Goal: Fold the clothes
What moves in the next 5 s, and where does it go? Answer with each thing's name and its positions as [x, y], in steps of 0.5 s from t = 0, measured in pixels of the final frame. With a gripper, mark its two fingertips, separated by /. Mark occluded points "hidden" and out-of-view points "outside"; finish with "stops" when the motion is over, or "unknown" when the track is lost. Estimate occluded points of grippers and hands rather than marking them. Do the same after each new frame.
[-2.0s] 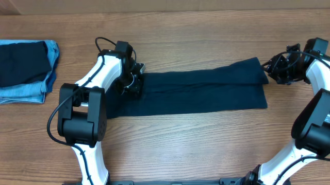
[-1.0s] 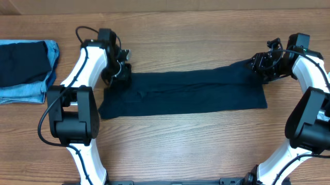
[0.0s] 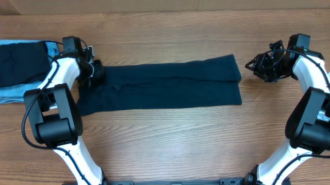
dark navy shirt: [161, 85] [161, 85] [161, 86] [167, 86] [172, 86] stops
robot's left gripper: [98, 76]/[105, 74] [102, 77]/[110, 74] [103, 75]/[109, 73] [103, 75]/[111, 72] [105, 67]/[114, 63] [103, 39]/[110, 37] [63, 26]/[76, 25] [39, 54]/[59, 50] [52, 61]/[69, 56] [55, 76]/[68, 70] [41, 74]/[68, 63]
robot's right gripper: [246, 67]/[254, 73] [227, 67]/[231, 68] [224, 74]/[228, 76] [236, 78]/[240, 80] [248, 72]/[255, 76] [244, 60]/[256, 66] [240, 62]/[251, 68] [256, 50]/[271, 56] [256, 53]/[275, 61] [255, 57]/[275, 64] [262, 61]/[281, 73]

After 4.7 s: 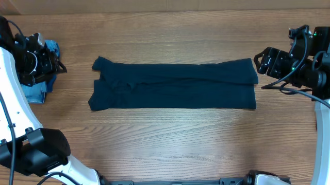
robot's left gripper: [54, 77]/[66, 70] [39, 75]/[69, 65] [47, 72]/[82, 69] [52, 65]/[89, 66] stops
robot's right gripper: [256, 58]/[277, 67] [264, 62]/[280, 76] [254, 72]/[267, 84] [246, 74]/[257, 84] [237, 80]/[244, 88] [238, 80]/[243, 86] [245, 77]/[255, 84] [256, 78]/[267, 87] [240, 78]/[250, 86] [239, 80]/[245, 86] [243, 85]/[244, 85]

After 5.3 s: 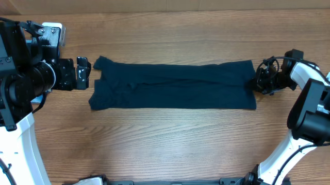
dark navy shirt: [174, 86] [187, 84] [200, 83] [200, 81] [192, 81] [175, 83] [166, 84] [161, 84] stops
robot's right gripper: [246, 85]/[247, 86] [259, 87]/[259, 87] [278, 67]/[278, 67] [275, 65]/[275, 65] [245, 53]/[245, 53] [203, 56]/[203, 56] [167, 58]/[167, 58] [146, 72]/[146, 72] [127, 81]/[139, 80] [149, 77]/[164, 76] [145, 93]/[158, 90]

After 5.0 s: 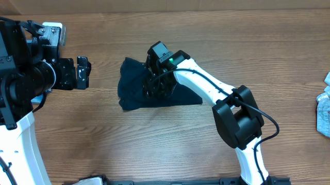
robot's left gripper: [52, 65]/[88, 66] [52, 65]/[88, 66] [52, 65]/[88, 66] [52, 65]/[88, 66] [52, 65]/[88, 66] [52, 63]/[88, 63] [82, 55]/[104, 51] [127, 67]/[143, 67] [128, 67]/[135, 68] [132, 64]/[132, 64] [132, 63]/[132, 63]
robot's right gripper: [145, 93]/[158, 90] [145, 100]/[147, 99] [125, 113]/[131, 110] [133, 94]/[140, 92] [148, 80]/[156, 79] [178, 69]/[187, 70] [187, 68]/[198, 70] [189, 80]/[199, 82] [189, 82]/[199, 84] [188, 82]/[198, 84] [189, 93]/[190, 93]

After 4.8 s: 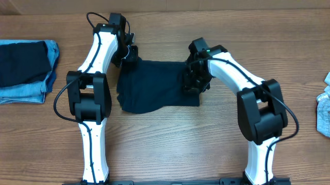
dark navy shirt: [157, 85] [157, 82] [158, 81] [159, 81] [161, 82] [154, 83] [147, 84] stops
robot's left gripper: [132, 63]/[132, 63] [128, 62]/[128, 62] [128, 53]/[131, 52] [126, 56]/[131, 55] [143, 83]/[146, 83] [136, 97]/[138, 97] [120, 98]/[123, 97] [121, 97]/[125, 97] [120, 97]/[124, 97] [108, 100]/[113, 99] [94, 97]/[99, 96]
robot's right gripper: [184, 90]/[191, 91] [194, 97]/[194, 97] [192, 97]/[196, 98] [191, 91]/[199, 91] [193, 89]/[201, 89] [194, 89]/[201, 90] [190, 88]/[198, 89] [176, 96]/[178, 95] [181, 98]/[181, 98] [184, 101]/[184, 101] [185, 101]/[185, 101]

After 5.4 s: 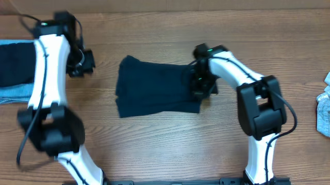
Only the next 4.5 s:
dark navy shirt: [157, 88] [176, 88] [185, 87] [185, 87] [185, 87] [184, 87] [184, 88] [194, 87] [201, 87] [202, 87]
robot's left gripper: [84, 76]/[91, 73] [75, 58]/[88, 54] [80, 61]/[93, 58] [56, 71]/[94, 66] stops
robot's right gripper: [199, 99]/[199, 99] [229, 86]/[229, 86] [240, 68]/[246, 71] [232, 68]/[243, 73] [223, 71]/[234, 76] [219, 77]/[228, 81] [211, 83]/[217, 85] [230, 82]/[230, 82] [235, 87]/[238, 90] [243, 76]/[250, 82]

